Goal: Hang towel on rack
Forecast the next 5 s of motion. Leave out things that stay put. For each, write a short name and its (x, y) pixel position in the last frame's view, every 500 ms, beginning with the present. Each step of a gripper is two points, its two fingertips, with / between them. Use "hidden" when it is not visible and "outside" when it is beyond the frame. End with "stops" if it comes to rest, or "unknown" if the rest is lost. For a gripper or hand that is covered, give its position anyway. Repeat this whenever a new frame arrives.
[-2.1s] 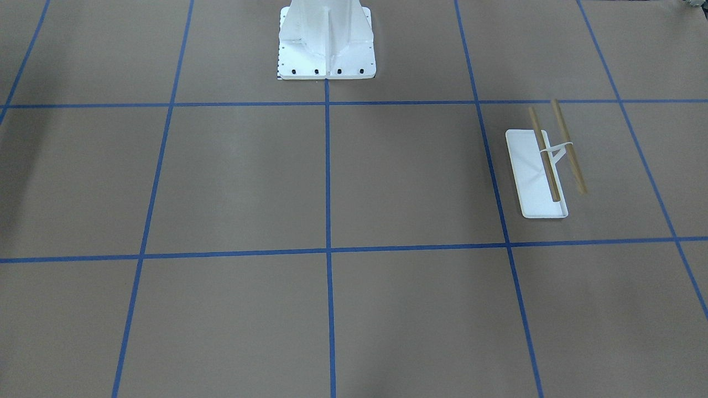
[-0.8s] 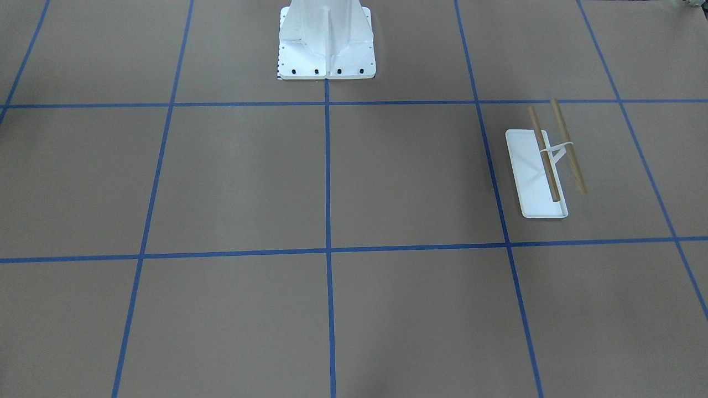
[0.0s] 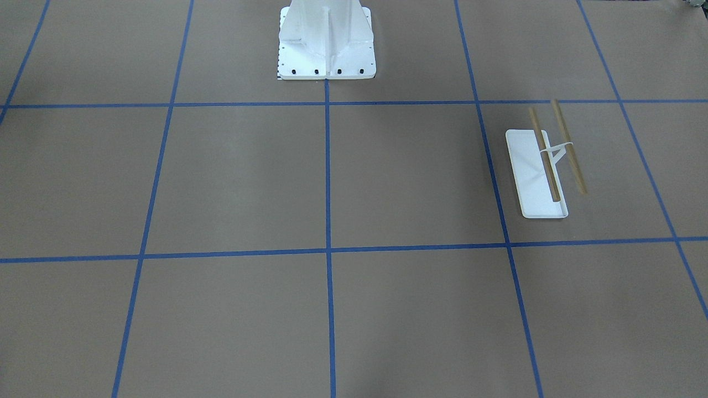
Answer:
blue towel: hidden hidden hidden hidden hidden hidden hidden hidden hidden (20, 219) (114, 192)
robot's left gripper: outside outside outside outside outside outside outside outside outside (657, 208)/(619, 217) (522, 199)/(487, 213)
robot's right gripper: outside outside outside outside outside outside outside outside outside outside (112, 149)/(109, 150)

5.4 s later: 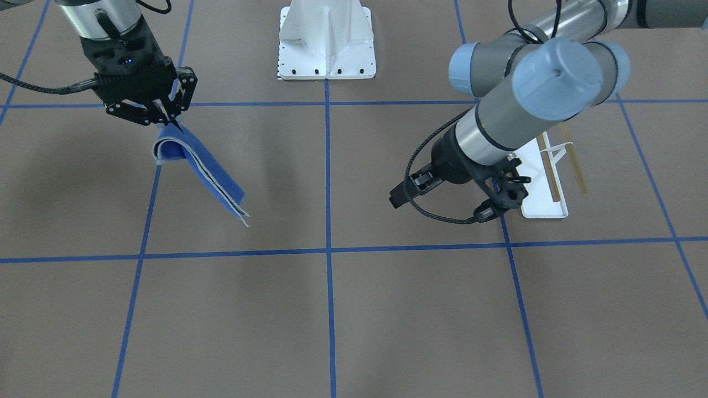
blue towel: (200, 168) (232, 163) (261, 159) (265, 151) (269, 143) (272, 136) (271, 133) (297, 135) (373, 144) (448, 153) (510, 155)
robot's left gripper: (432, 184)/(398, 203) (370, 172)/(334, 189) (328, 156)/(289, 171) (320, 161)/(280, 176) (319, 165)/(283, 180) (314, 167)/(283, 179) (299, 179)/(296, 180) (306, 190)/(306, 190) (371, 182)/(370, 182) (490, 165)/(490, 166) (545, 146)/(545, 146)
robot's right gripper: (179, 135)/(176, 136) (220, 132)/(218, 133) (241, 125)/(239, 126) (249, 116)/(247, 117) (251, 108)/(250, 109) (255, 104)/(253, 105) (256, 97)/(254, 98) (255, 90)/(243, 97) (216, 92)/(168, 112) (142, 140)/(88, 155) (85, 180)/(31, 191)

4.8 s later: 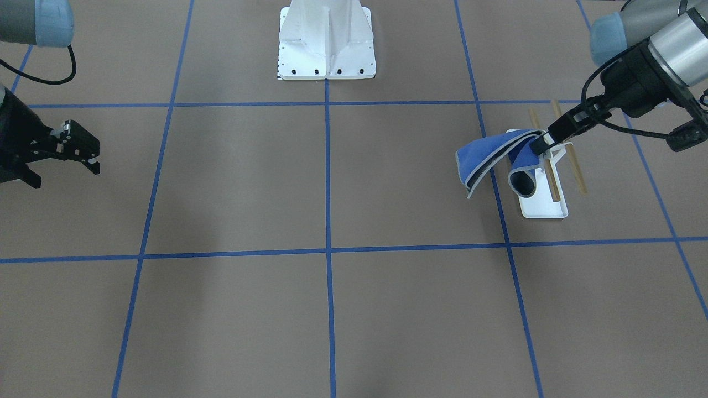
blue towel: (500, 159) (533, 146) (551, 139) (554, 137) (550, 137) stops
robot's left gripper: (533, 150)/(533, 151) (571, 133)/(571, 133) (596, 137)/(596, 137) (607, 141)/(607, 141) (619, 154)/(612, 157) (653, 163)/(631, 171) outside/(695, 172) outside outside outside outside
robot's right gripper: (97, 170)/(42, 183) (71, 186)/(20, 194) (69, 187)/(18, 194) (71, 186)/(20, 193) (70, 186)/(19, 193) (57, 187)/(6, 192) (10, 195)/outside outside outside stops

